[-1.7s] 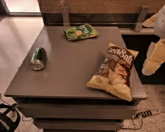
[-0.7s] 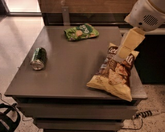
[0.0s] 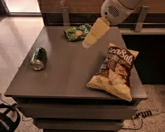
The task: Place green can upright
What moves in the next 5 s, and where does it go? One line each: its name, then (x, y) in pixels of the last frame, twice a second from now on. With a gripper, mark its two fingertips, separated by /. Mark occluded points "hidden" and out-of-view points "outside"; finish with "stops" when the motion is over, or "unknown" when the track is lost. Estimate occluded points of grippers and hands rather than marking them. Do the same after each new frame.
robot gripper: (85, 46)/(103, 17) (82, 44)/(101, 16) (70, 46)/(95, 21) (56, 48)/(88, 28) (47, 47)/(82, 32) (39, 47)/(75, 35) (31, 52)/(69, 38) (25, 56)/(65, 41) (24, 54)/(65, 41) (22, 53)/(62, 44) (20, 52)/(60, 46)

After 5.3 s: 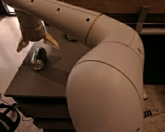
green can: (38, 59) (38, 59) (38, 59) (40, 58) (40, 58) (41, 57) (44, 50) (48, 42) (52, 35) stops
robot gripper: (18, 52)/(59, 48) (22, 56)/(57, 53) (25, 60)/(56, 58) (32, 60)/(52, 59) (33, 60)/(49, 59) (33, 58)/(49, 57) (36, 51)/(52, 48) (40, 43)/(56, 38) (44, 36)/(58, 29) stops

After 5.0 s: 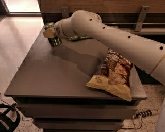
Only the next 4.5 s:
green can: (53, 35) (50, 37) (48, 39) (44, 41) (38, 43) (36, 44) (37, 47) stops
robot gripper: (44, 35)/(58, 28) (41, 38)/(55, 30) (39, 40)/(52, 32) (35, 43)/(48, 34) (29, 45)/(43, 35) (27, 47)/(41, 37) (27, 48)/(41, 38) stops

